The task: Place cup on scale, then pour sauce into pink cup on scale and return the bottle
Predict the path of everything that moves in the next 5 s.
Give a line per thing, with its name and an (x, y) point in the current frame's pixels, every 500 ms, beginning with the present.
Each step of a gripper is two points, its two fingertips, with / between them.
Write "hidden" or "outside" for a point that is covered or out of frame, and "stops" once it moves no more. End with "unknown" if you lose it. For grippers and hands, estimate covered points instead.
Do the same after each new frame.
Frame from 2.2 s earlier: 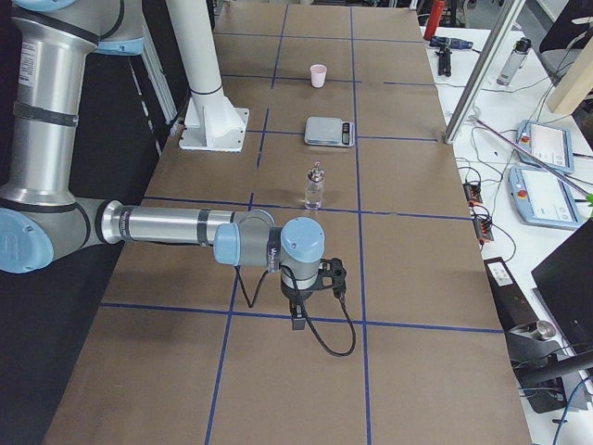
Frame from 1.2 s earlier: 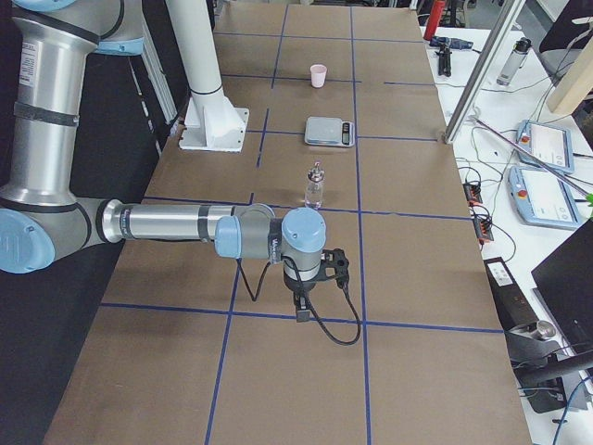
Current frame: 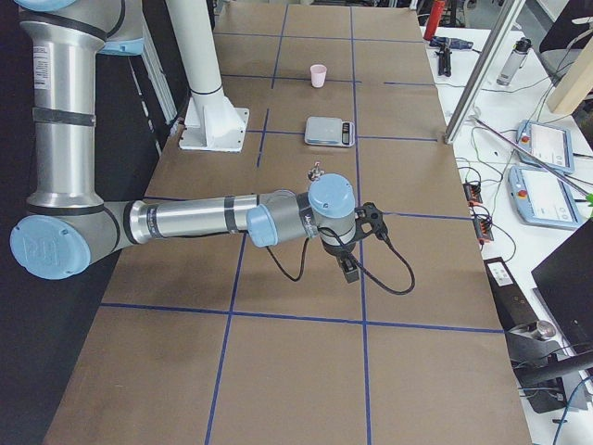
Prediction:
pink cup: (318, 75) (318, 75) (318, 75) (318, 75) (318, 75) (318, 75) (318, 75) (318, 74) (321, 78) (328, 87) (332, 96)
left gripper: (352, 282)/(354, 275) (350, 283)/(352, 276) (349, 284)/(351, 277) (347, 285)/(349, 279) (345, 287)/(347, 280) stops
right gripper: outside outside outside (326, 48)/(326, 44) (317, 64)/(317, 60) (316, 67)/(316, 63) (317, 69)/(317, 66) (318, 69)/(318, 65) (320, 72)/(320, 68) (327, 81)/(327, 77) (331, 90)/(331, 86)

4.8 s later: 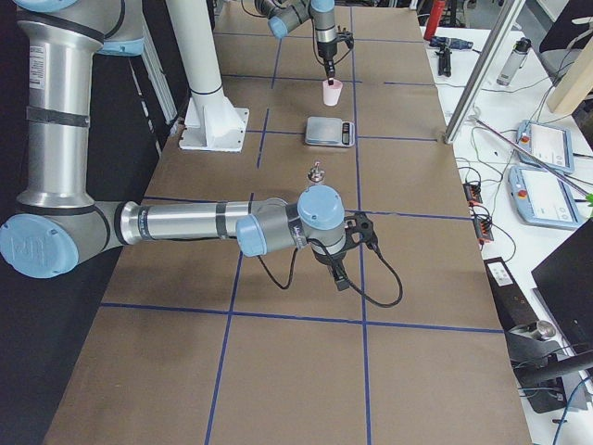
pink cup: (332, 92) (331, 100) (331, 109) (330, 115) stops
left gripper: (343, 289)/(345, 283) (342, 290)/(344, 283) (341, 291)/(343, 284) (341, 291)/(343, 285) (340, 291)/(342, 285) (340, 289)/(342, 283) (342, 272)/(343, 266) (327, 230)/(331, 224) (314, 203)/(321, 197) (304, 185)/(313, 179) (299, 179)/(307, 169)
right gripper: (331, 85)/(331, 82) (330, 94)/(330, 90) (330, 102)/(330, 99) (329, 109)/(329, 105) (327, 112)/(327, 107) (325, 111)/(325, 107) (319, 88)/(319, 83) (331, 46)/(331, 42) outside outside outside

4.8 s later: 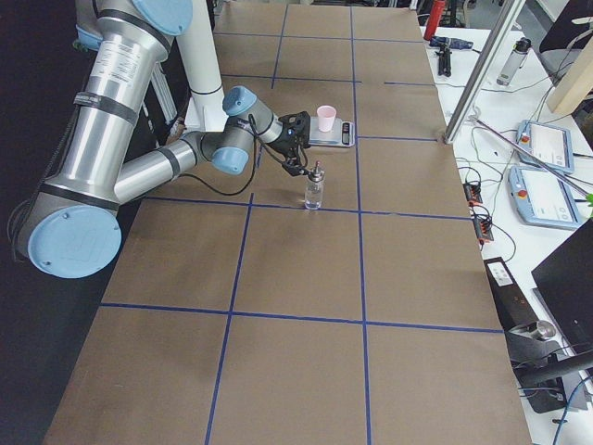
clear glass sauce bottle with metal spout: (314, 188) (314, 188) (314, 188) (314, 188) (314, 188) (314, 188) (314, 188) (314, 188) (315, 186) (317, 185) (318, 176)
left gripper: (298, 175)/(309, 170) (300, 182)/(306, 168) (302, 189)/(304, 166) (304, 192)/(306, 170) (305, 196)/(308, 174) (307, 200)/(311, 178) (311, 203)/(316, 181) (315, 205)/(320, 183) (317, 204)/(321, 185) (320, 202)/(321, 187) (322, 192)/(323, 178)

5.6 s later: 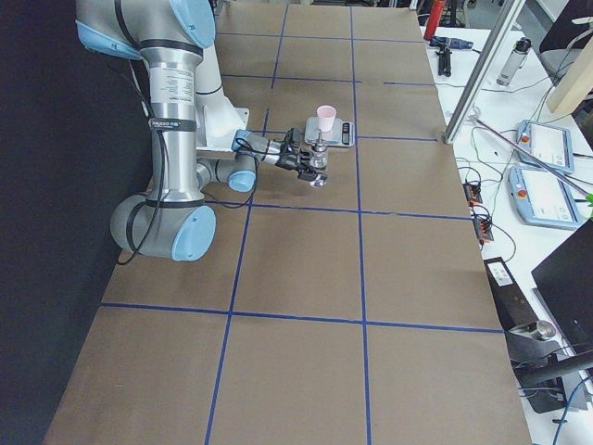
clear glass sauce bottle with metal spout: (319, 162) (318, 152) (318, 142) (319, 134) (323, 131) (326, 129) (328, 128) (328, 129) (329, 130) (330, 128) (332, 125)
left gripper: (325, 178)/(324, 165) (325, 167)/(324, 155) (325, 155)/(324, 145) (326, 147)/(325, 137) (330, 143)/(329, 135) (335, 140)/(333, 133) (336, 139)/(335, 132) (335, 140)/(335, 132) (334, 140)/(336, 132) (335, 138)/(338, 130) (337, 135)/(340, 126)

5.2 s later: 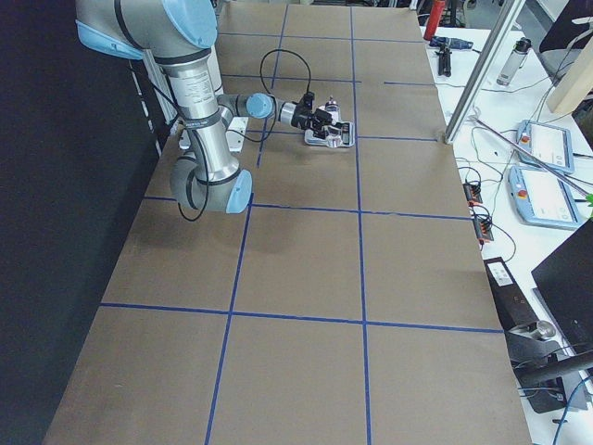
clear glass sauce bottle with metal spout: (333, 124) (336, 124) (340, 123) (341, 122) (342, 120) (344, 118) (346, 115) (348, 113) (349, 111) (349, 112) (345, 116)
left gripper: (338, 133)/(341, 125) (340, 132)/(345, 123) (342, 130)/(349, 122) (342, 128)/(351, 120) (342, 126)/(352, 118) (343, 124)/(354, 115) (345, 121)/(356, 112) (346, 119)/(357, 110) (348, 117)/(358, 107) (348, 117)/(358, 107) (345, 121)/(355, 111)

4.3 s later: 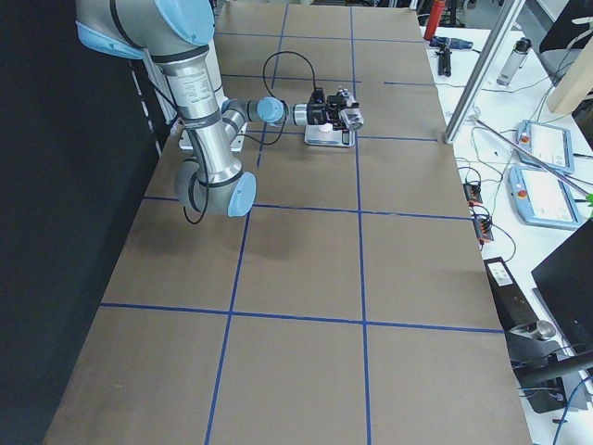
clear glass sauce bottle with metal spout: (350, 110) (346, 115) (343, 119) (340, 122) (338, 123) (336, 123) (336, 122) (336, 121) (334, 116) (331, 111) (321, 102)
left gripper: (348, 116)/(359, 106) (346, 120)/(356, 110) (343, 123)/(353, 114) (341, 126)/(350, 117) (338, 126)/(348, 118) (336, 127)/(347, 118) (337, 125)/(347, 117) (337, 124)/(347, 116) (337, 123)/(343, 115) (336, 121)/(340, 113) (329, 113)/(330, 107)

